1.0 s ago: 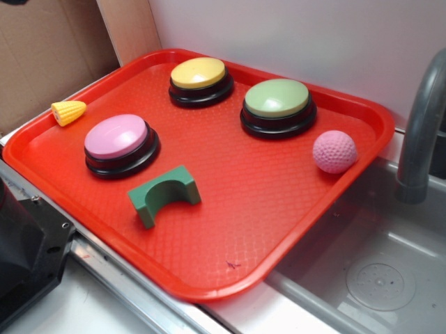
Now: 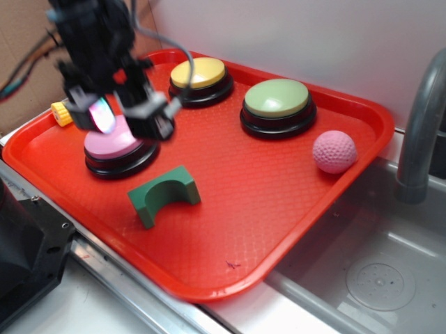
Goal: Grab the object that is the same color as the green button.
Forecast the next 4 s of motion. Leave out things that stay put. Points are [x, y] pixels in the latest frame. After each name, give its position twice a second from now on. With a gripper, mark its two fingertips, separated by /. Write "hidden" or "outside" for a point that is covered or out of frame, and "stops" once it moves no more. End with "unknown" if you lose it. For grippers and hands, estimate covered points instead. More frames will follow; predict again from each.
green arch block: [164, 195] [164, 195] [162, 197] [160, 198] [160, 198] [160, 198] [160, 198] [145, 158] [131, 118]
robot's right gripper: [106, 130]/[153, 133] [133, 187]/[174, 199] [142, 198]/[172, 211] [112, 109]/[124, 114] [111, 97]/[125, 104] [123, 165]/[155, 186] [140, 200]/[175, 223] [150, 210]/[171, 225] [133, 153]/[151, 167]

